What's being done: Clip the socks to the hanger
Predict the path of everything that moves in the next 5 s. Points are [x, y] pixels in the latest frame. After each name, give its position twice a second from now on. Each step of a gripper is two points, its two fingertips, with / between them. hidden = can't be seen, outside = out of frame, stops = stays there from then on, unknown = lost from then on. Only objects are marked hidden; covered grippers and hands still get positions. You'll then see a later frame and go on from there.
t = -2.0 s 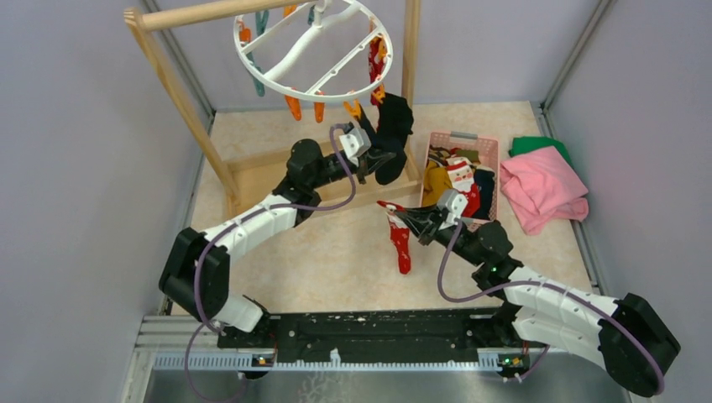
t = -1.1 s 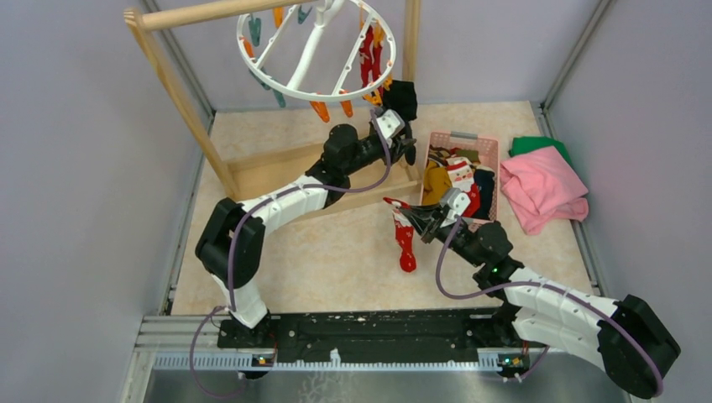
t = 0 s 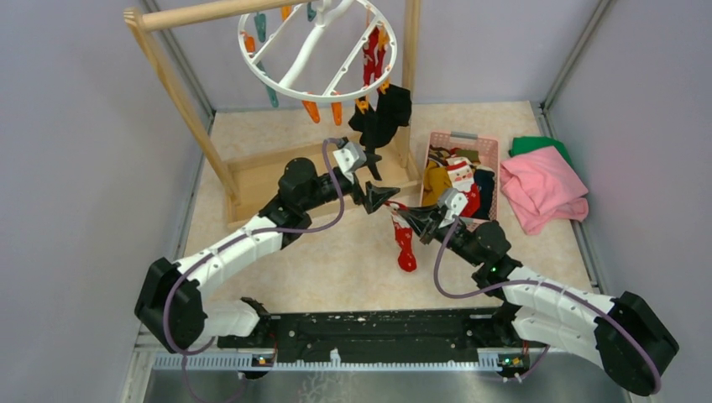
red and white sock: [403, 237] [396, 235] [377, 224] [354, 204] [347, 174] [380, 154] [391, 151] [392, 157] stops
black sock: [383, 119] [382, 122] [384, 124] [383, 125] [382, 120] [396, 112] [390, 107] stops
red patterned sock: [374, 58] [374, 63] [375, 64] [374, 67] [376, 64] [374, 61] [360, 61] stops
robot's left gripper: [382, 159]/[399, 188] [356, 180]/[375, 211] [316, 162]/[337, 183] [306, 160]/[325, 179] [293, 161]/[315, 176] [300, 162]/[320, 178] [308, 165]/[325, 184] [314, 164]/[329, 184] [337, 146]/[350, 166] [347, 127]/[364, 132] [359, 133]/[375, 142]
robot's right gripper: [398, 207]/[399, 207] [392, 210]/[392, 210] [370, 191]/[371, 190] [345, 178]/[345, 178] [345, 148]/[346, 147] [388, 125]/[389, 125] [405, 118]/[406, 118] [398, 126]/[399, 126] [398, 132]/[399, 132] stops

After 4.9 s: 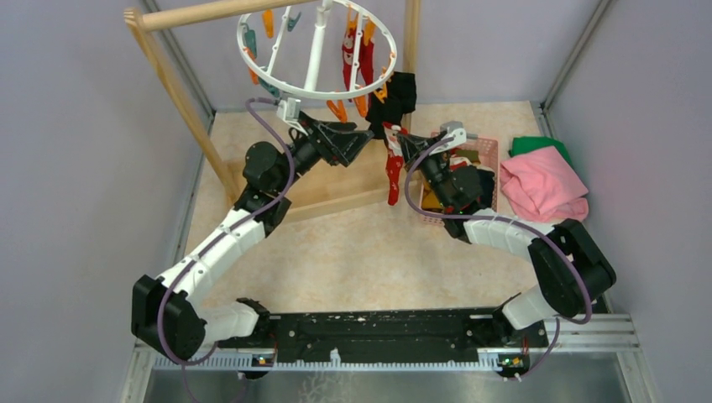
robot's left gripper: [355, 124]/[371, 131] [356, 134]/[373, 146] [350, 110]/[373, 117] [351, 106]/[376, 111] [348, 100]/[369, 104] [348, 94]/[370, 98] [349, 88]/[372, 93] [348, 82]/[370, 88] [352, 85]/[373, 90] stops

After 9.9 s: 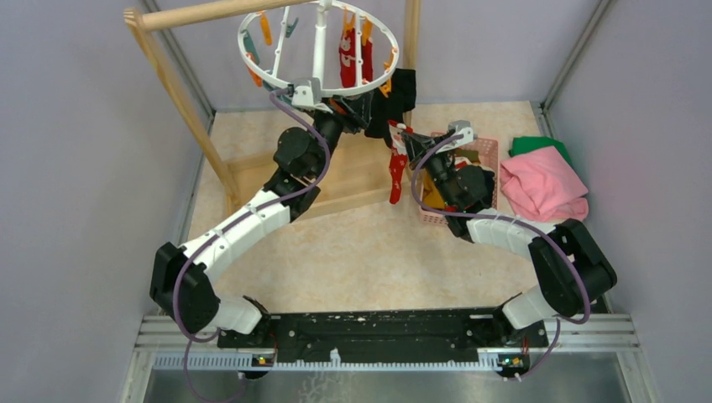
red and white sock: [398, 160] [397, 160] [397, 160] [396, 162] [396, 163] [396, 163] [396, 163] [394, 166] [390, 169] [384, 156] [378, 148]
red patterned sock: [355, 59] [353, 61] [357, 62] [355, 61] [355, 60] [353, 61] [351, 62] [348, 62] [345, 63] [341, 65] [340, 65]
robot's right gripper: [404, 131]/[405, 130] [404, 131]/[405, 131] [404, 131]/[405, 131] [403, 132]/[404, 132] [402, 133]/[403, 133] [403, 133]/[403, 133] [403, 133]/[403, 133] [401, 134]/[402, 134] [393, 144]/[394, 144] [388, 128]/[388, 127] [378, 120]/[379, 119]

